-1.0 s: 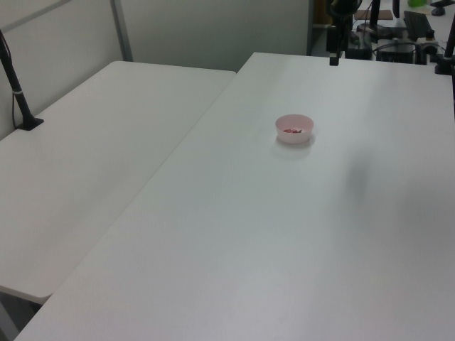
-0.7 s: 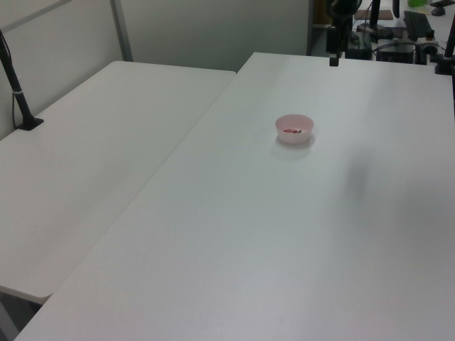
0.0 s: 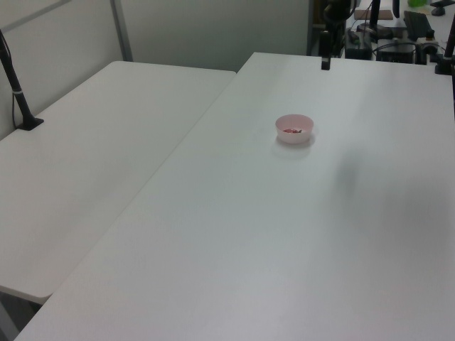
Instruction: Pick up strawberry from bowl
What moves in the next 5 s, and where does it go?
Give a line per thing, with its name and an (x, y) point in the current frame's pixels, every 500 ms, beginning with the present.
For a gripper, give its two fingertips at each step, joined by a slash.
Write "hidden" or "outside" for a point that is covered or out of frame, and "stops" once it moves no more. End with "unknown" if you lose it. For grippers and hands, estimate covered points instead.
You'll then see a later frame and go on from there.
red strawberry: (292, 134) (292, 134) (292, 134) (292, 134) (292, 135) (291, 135) (291, 134) (291, 125) (291, 98) (318, 95) (324, 101)
gripper: (334, 56)/(324, 70) (311, 71)/(298, 83) (305, 103)/(289, 113) (303, 118)/(285, 128) (302, 126)/(285, 136) (302, 134)/(289, 142) (299, 135)/(290, 140) (296, 127)/(287, 132) (296, 101)/(287, 105) (332, 91)/(323, 96) (330, 96)/(317, 104)

